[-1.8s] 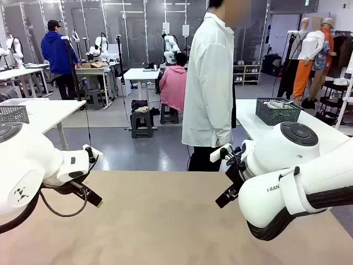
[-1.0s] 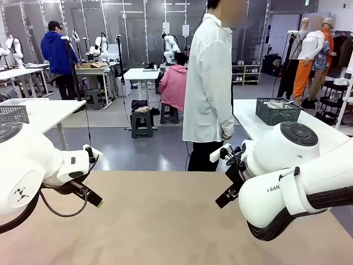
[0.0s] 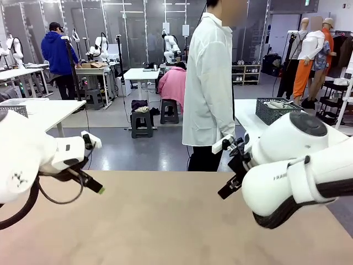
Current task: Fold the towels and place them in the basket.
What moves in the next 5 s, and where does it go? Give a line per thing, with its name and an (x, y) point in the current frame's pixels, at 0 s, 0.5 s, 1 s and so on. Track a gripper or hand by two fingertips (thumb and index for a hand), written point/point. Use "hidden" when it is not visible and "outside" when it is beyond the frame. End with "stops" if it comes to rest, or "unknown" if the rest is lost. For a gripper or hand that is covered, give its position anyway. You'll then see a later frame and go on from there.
dark perforated basket: (279, 112) (279, 112) (279, 112) (279, 112) (279, 112) (279, 112) (279, 112) (279, 112) (279, 112) (272, 110) (274, 94)
green towel with loop: (277, 114) (277, 114) (277, 114) (277, 114) (277, 114) (277, 114) (277, 114) (277, 114) (277, 114) (272, 113) (274, 95)
blue-gray towel: (277, 107) (277, 107) (277, 107) (277, 107) (277, 107) (277, 107) (277, 107) (277, 107) (277, 107) (272, 106) (271, 90)
light gray towel: (277, 105) (277, 105) (277, 105) (277, 105) (277, 105) (277, 105) (277, 105) (277, 105) (277, 105) (273, 104) (271, 88)
hand on the left: (232, 141)/(228, 144) (233, 141)/(227, 144) (231, 140)/(226, 144) (227, 137)/(222, 140) (226, 134)/(221, 137) (231, 136)/(225, 139) (236, 138)/(231, 142) (237, 138)/(233, 141) (278, 114)/(278, 119) (277, 106)/(279, 112) (277, 91)/(280, 96)
robot's left gripper: (101, 190)/(85, 178) (72, 145)/(64, 132) (38, 125)/(37, 111) (25, 120)/(26, 105) (24, 120)/(25, 106) (14, 102)/(18, 88) (4, 90)/(11, 77) stops
robot's right gripper: (240, 180)/(222, 194) (278, 136)/(267, 152) (310, 113)/(307, 130) (316, 106)/(315, 123) (319, 106)/(318, 123) (328, 91)/(333, 109) (339, 78)/(347, 94) (339, 80)/(349, 96) (340, 80)/(349, 96) (340, 80)/(349, 95) (339, 76)/(350, 91)

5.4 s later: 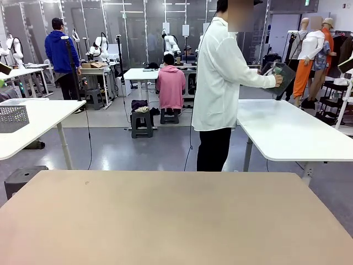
dark perforated basket: (277, 78) (281, 67) (280, 72) (282, 97) (300, 123) (324, 132) (327, 133) stops
green towel with loop: (278, 78) (265, 88) (257, 98) hidden hidden (254, 101) (254, 101) (254, 101) (254, 96) (214, 111) (173, 127)
blue-gray towel: (272, 75) (256, 93) hidden hidden hidden hidden hidden hidden hidden hidden (249, 100)
green towel: (276, 75) (270, 97) (269, 103) hidden hidden (269, 103) stops
light gray towel: (270, 72) (270, 94) (270, 100) (270, 100) (270, 100) hidden (270, 100) stops
hand on the left: (280, 76)/(282, 79) (285, 62)/(289, 67) (284, 67)/(287, 71) (282, 91)/(284, 96) (261, 126)/(260, 132) (224, 148)/(221, 154) (222, 145)/(218, 151) (239, 140)/(234, 145) (250, 110)/(247, 115) (204, 110)/(203, 115) (157, 109)/(158, 114)
hand on the right: (260, 71)/(264, 73) outside outside outside (284, 107)/(292, 106) (290, 113)/(298, 112) (271, 106)/(274, 112) (243, 104)/(245, 107) (247, 82)/(249, 83) (217, 97)/(217, 101) (187, 113)/(185, 120)
robot's left gripper: (5, 85)/(13, 74) (4, 85)/(11, 74) (3, 85)/(11, 74) (3, 85)/(11, 74) (3, 86)/(11, 74) outside/(1, 79) outside stops
robot's right gripper: (338, 73)/(351, 86) (334, 75)/(348, 87) (336, 75)/(349, 88) (336, 75)/(349, 88) (337, 75)/(351, 88) (348, 85)/outside (352, 86)/outside stops

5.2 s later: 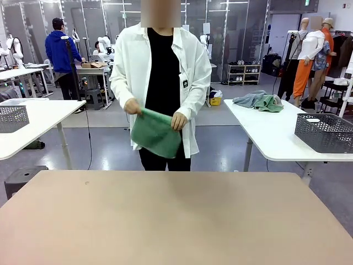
green towel with loop: (157, 133) (157, 135) (157, 153) (157, 198) (157, 215) stops
hand on the left: (138, 109)/(141, 114) (119, 92)/(117, 102) (111, 103)/(107, 115) (119, 156)/(118, 167) (130, 166)/(132, 174) (153, 155)/(155, 161) (184, 150)/(183, 154) (214, 144)/(210, 148) (222, 141)/(217, 146) (234, 128)/(230, 133) (249, 111)/(247, 116)
hand on the right: (175, 119)/(173, 128) (197, 96)/(194, 108) (207, 104)/(205, 116) (200, 158)/(201, 169) (210, 166)/(217, 172) (224, 145)/(232, 149) (231, 126)/(237, 129) (239, 106)/(242, 109) outside (250, 79)/(254, 82) outside
robot's left gripper: outside outside outside outside outside outside outside/(1, 79) (37, 87)/(50, 70) (57, 122)/(72, 106) (57, 126)/(71, 110) (69, 130)/(82, 114)
robot's right gripper: outside outside outside outside outside outside (351, 84)/outside (287, 85)/(302, 98) (263, 114)/(268, 132) (263, 117)/(267, 135) (253, 122)/(256, 141)

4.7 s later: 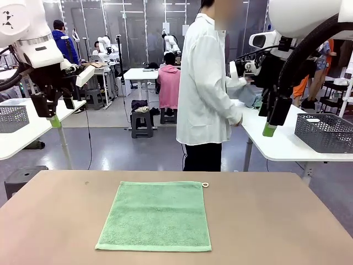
blue-gray towel: (247, 95) hidden hidden hidden hidden hidden (276, 112) (261, 121) stops
hand on the left: (242, 120)/(238, 125) (254, 105)/(253, 110) (266, 90)/(268, 96) (269, 85)/(271, 91) (268, 89)/(269, 95) (270, 93)/(271, 99) (269, 99)/(269, 106) (250, 116)/(247, 123) (262, 113)/(259, 120) (273, 117)/(272, 123) (282, 120)/(282, 126)
hand on the right: (250, 79)/(254, 82) outside outside (248, 76)/(251, 79) (252, 78)/(256, 81) (255, 82)/(257, 86) (253, 87)/(255, 91) outside outside outside outside
robot's left gripper: (58, 125)/(72, 109) (85, 147)/(95, 130) (93, 211)/(100, 190) (89, 237)/(101, 210) (91, 248)/(104, 219) (90, 248)/(104, 219) (93, 259)/(105, 230) (99, 262)/(109, 234) (97, 262)/(107, 234) (96, 260)/(103, 240) (99, 255)/(104, 239)
robot's right gripper: (263, 117)/(266, 135) (239, 137)/(241, 158) (234, 199)/(235, 225) (221, 222)/(223, 252) (214, 229)/(217, 260) (214, 230)/(218, 261) (208, 238)/outside (205, 241)/outside (208, 242)/outside (207, 243)/outside (208, 243)/(209, 263)

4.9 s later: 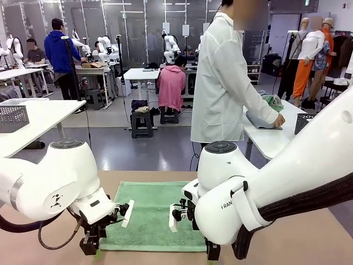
green towel with loop: (157, 215) (157, 215) (157, 215) (157, 215) (157, 215) (157, 215) (157, 214) (156, 212) (156, 205) (156, 202) (156, 202)
blue-gray towel: (262, 120) (263, 122) (263, 120) (263, 118) (263, 118) (263, 119) (263, 119) (263, 119) hidden hidden (280, 141)
hand on the left: (282, 120)/(282, 125) (278, 121)/(282, 127) (266, 120)/(270, 125) (252, 125)/(253, 129) (239, 133)/(238, 138) (236, 135)/(234, 141) (260, 121)/(257, 127) (267, 120)/(266, 125) (264, 120)/(263, 126) outside (285, 145)/(283, 150)
hand on the right: outside outside (255, 105)/(257, 109) (259, 108)/(262, 109) (265, 111)/(271, 111) (265, 121)/(271, 119) (255, 107)/(259, 109) outside outside outside outside
robot's left gripper: (99, 255)/(104, 241) (100, 253)/(105, 238) (102, 248)/(105, 240) (103, 243)/(104, 243) (103, 243)/(103, 243) (104, 244)/(104, 243) (103, 235)/(103, 235) (103, 231)/(103, 231) (108, 204)/(108, 203) (108, 195)/(108, 194) (109, 196)/(109, 196)
robot's right gripper: (208, 244)/(209, 262) (208, 243)/(209, 260) (209, 242)/(210, 259) (210, 248)/(210, 252) (210, 249)/(210, 251) (210, 250)/(210, 251) (209, 242)/(209, 243) (206, 236)/(206, 237) (200, 203)/(200, 204) (201, 192)/(201, 193) (201, 193)/(201, 194)

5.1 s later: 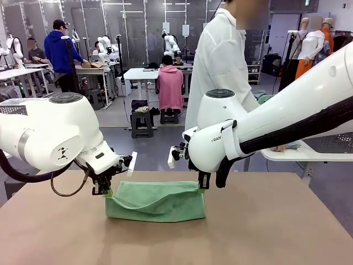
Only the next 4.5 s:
green towel with loop: (156, 202) (158, 200) (160, 198) (162, 197) stops
hand on the left: (285, 145)/(283, 150) (271, 149)/(268, 154) (257, 152)/(252, 158) (243, 156)/(237, 161) outside outside outside outside outside outside
robot's left gripper: (109, 195)/(109, 195) (114, 180)/(114, 180) (121, 169)/(121, 169) (125, 173)/(125, 173) (122, 178)/(122, 178) (121, 184)/(121, 184) (112, 182)/(115, 176) (106, 183)/(113, 168) (103, 180)/(109, 165) (102, 179)/(107, 164)
robot's right gripper: (201, 191)/(201, 192) (197, 179)/(197, 180) (199, 174)/(199, 175) (202, 176)/(201, 177) (203, 177)/(202, 181) (202, 170)/(199, 181) (207, 162)/(199, 175) (206, 164)/(197, 177) (214, 169)/(199, 178) (223, 186)/(201, 186)

